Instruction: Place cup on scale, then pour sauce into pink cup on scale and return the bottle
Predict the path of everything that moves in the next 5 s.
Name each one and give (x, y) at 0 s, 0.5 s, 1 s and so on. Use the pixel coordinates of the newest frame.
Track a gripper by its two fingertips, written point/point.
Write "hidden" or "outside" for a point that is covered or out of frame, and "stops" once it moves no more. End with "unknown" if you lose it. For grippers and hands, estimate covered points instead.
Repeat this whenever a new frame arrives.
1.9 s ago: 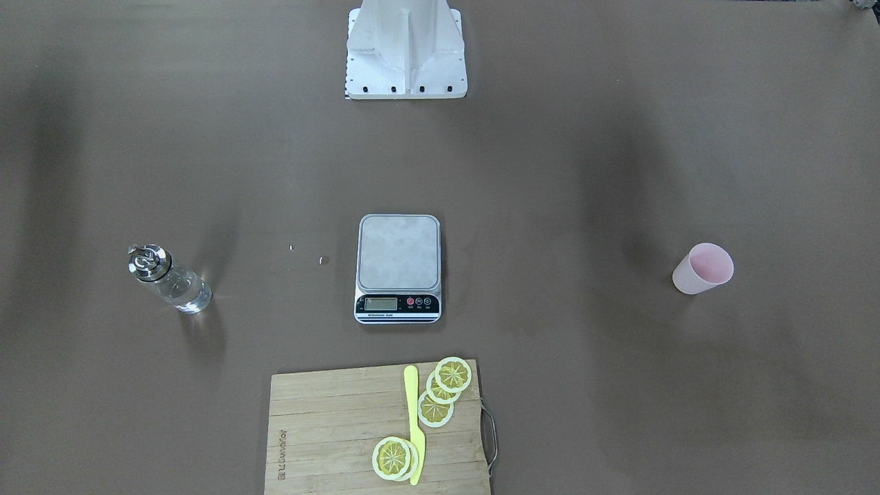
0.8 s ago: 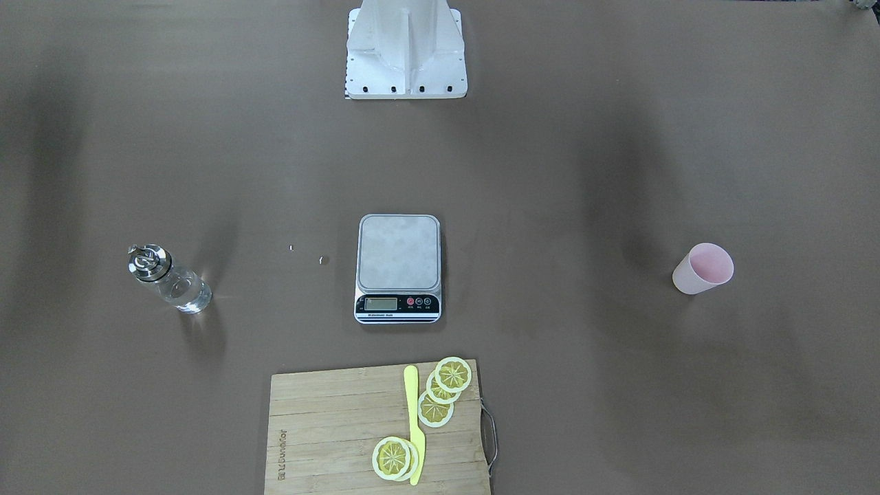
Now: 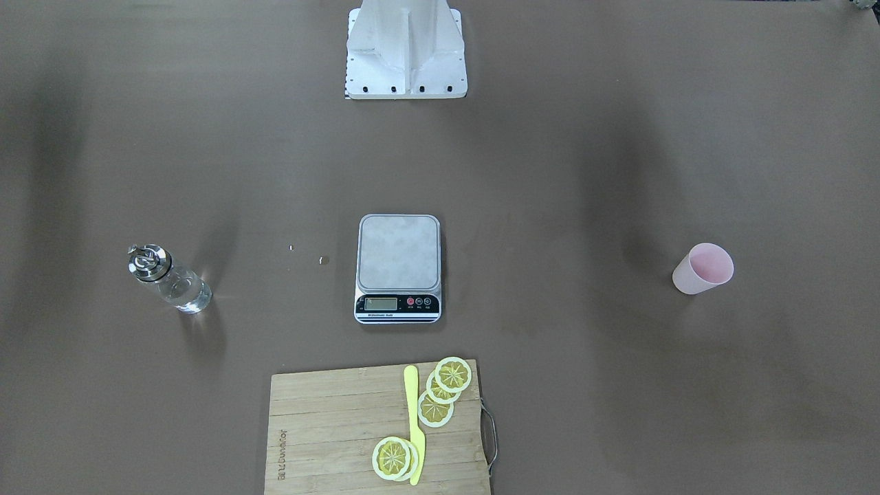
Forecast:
robot's left gripper: outside outside outside outside/(862, 219) (833, 236)/(788, 243) (796, 242)/(750, 249) (779, 252)/(733, 257) (771, 264)/(726, 269) (750, 262)/(707, 266) (732, 265)/(706, 267) (718, 268)/(717, 268)

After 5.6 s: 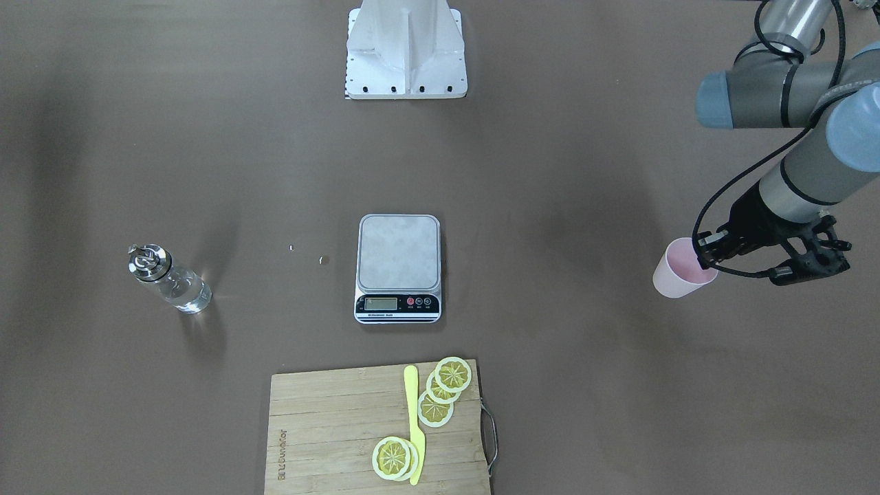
pink plastic cup: (683, 267) (583, 245) (488, 226) (447, 229) (413, 232) (411, 234) stops
robot's left gripper: (694, 261)/(693, 262) (591, 241)/(590, 242) (504, 219)/(503, 219) (447, 227)/(446, 227) (430, 220)/(429, 220) (425, 218)/(424, 218) (423, 226)/(422, 226) (430, 232)/(422, 235) (446, 222)/(404, 237) (482, 227)/(434, 246) (563, 225)/(515, 243)
robot's right gripper: outside outside outside outside outside outside outside outside outside outside (18, 190)/outside

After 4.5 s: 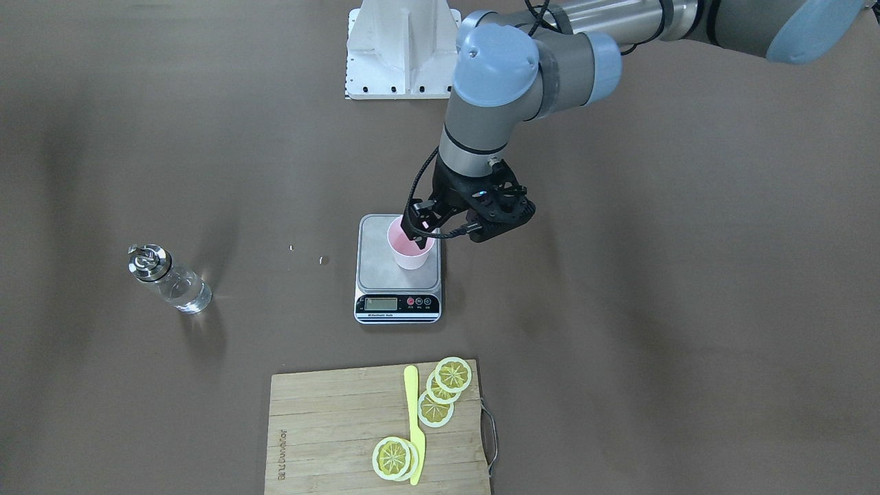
robot's left gripper: (479, 227)/(431, 246) (561, 225)/(513, 243) (580, 228)/(532, 246) (585, 230)/(536, 248) (586, 231)/(537, 249) (587, 234)/(539, 252) (587, 237)/(540, 255) (587, 239)/(540, 258) stops
robot's right gripper: outside (13, 189)/outside (112, 195)/(58, 202) (180, 196)/(127, 204) (183, 207)/(127, 211) (199, 223)/(144, 227) (202, 235)/(148, 242) (201, 248)/(146, 257) (194, 269)/(137, 277) (206, 280)/(150, 289) (204, 284)/(148, 293)

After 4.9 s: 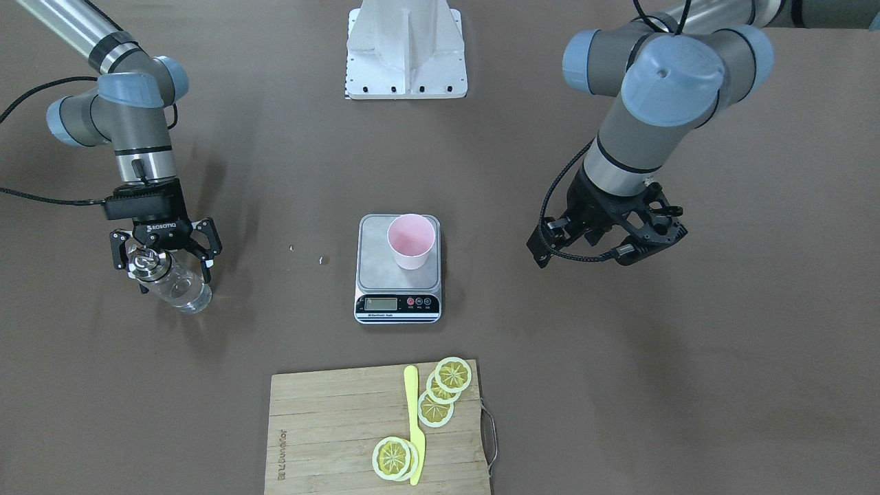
clear glass bottle with metal spout: (171, 279) (167, 279) (163, 278) (164, 275) (175, 263) (217, 246) (255, 230) (275, 216) (290, 211) (296, 220) (303, 230)
robot's left gripper: (588, 243)/(541, 263) (588, 243)/(541, 263) (588, 243)/(542, 263) (589, 243)/(542, 262) (617, 250)/(570, 270) (728, 260)/(678, 276) (842, 258)/(789, 269) outside/(854, 261) outside/(865, 259) outside/(873, 259) outside/(873, 259)
robot's right gripper: (205, 283)/(148, 292) (205, 286)/(150, 294) (200, 291)/(160, 298) (193, 288)/(150, 297) (201, 280)/(152, 287) (239, 269)/(193, 271) (266, 249)/(225, 246) (278, 233)/(244, 224) (298, 230)/(270, 219) (296, 238)/(270, 226) (290, 248)/(269, 235)

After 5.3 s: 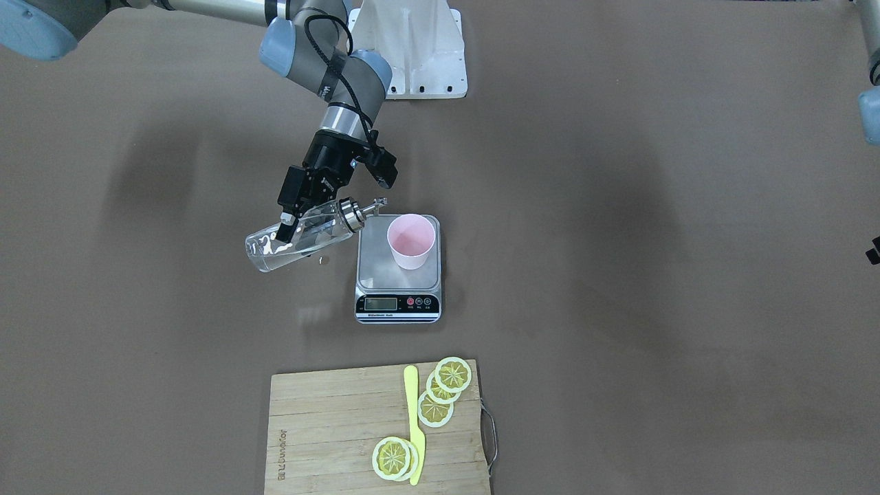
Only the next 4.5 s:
robot's right gripper: (300, 255)/(280, 242) (294, 261)/(276, 248) (286, 264)/(269, 249) (284, 265)/(268, 247) (286, 265)/(271, 245) (285, 264)/(272, 242) (287, 263)/(275, 239) (288, 262)/(275, 237) (291, 263)/(270, 241) (304, 256)/(272, 239)

